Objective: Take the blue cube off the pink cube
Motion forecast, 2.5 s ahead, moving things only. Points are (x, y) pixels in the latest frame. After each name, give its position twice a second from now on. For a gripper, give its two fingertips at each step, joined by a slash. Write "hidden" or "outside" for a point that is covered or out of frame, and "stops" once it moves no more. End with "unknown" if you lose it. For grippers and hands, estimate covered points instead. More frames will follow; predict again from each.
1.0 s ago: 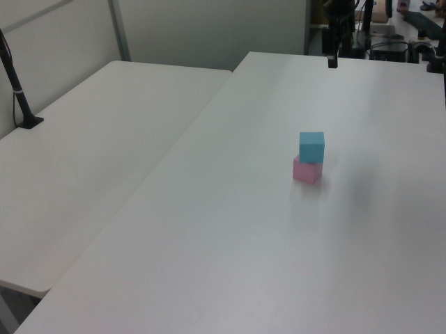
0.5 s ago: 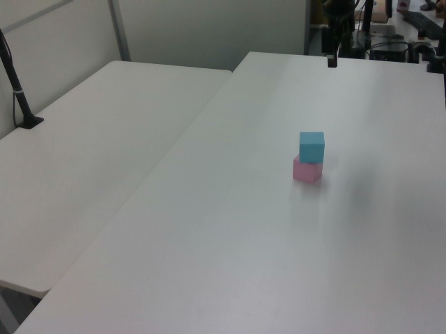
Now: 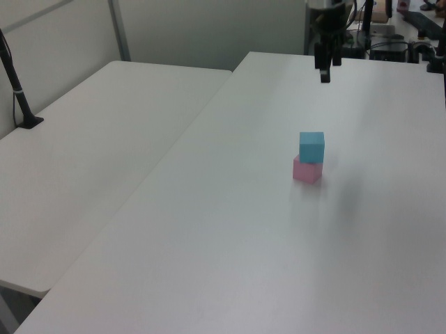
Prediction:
blue cube: (311, 148) (311, 148) (311, 145) (310, 137) (323, 105) (331, 119)
robot gripper: (325, 81)/(337, 65) (311, 132)/(317, 111) (311, 144)/(314, 124) (309, 142)/(311, 127) (321, 110)/(325, 99) (329, 120)/(333, 111)

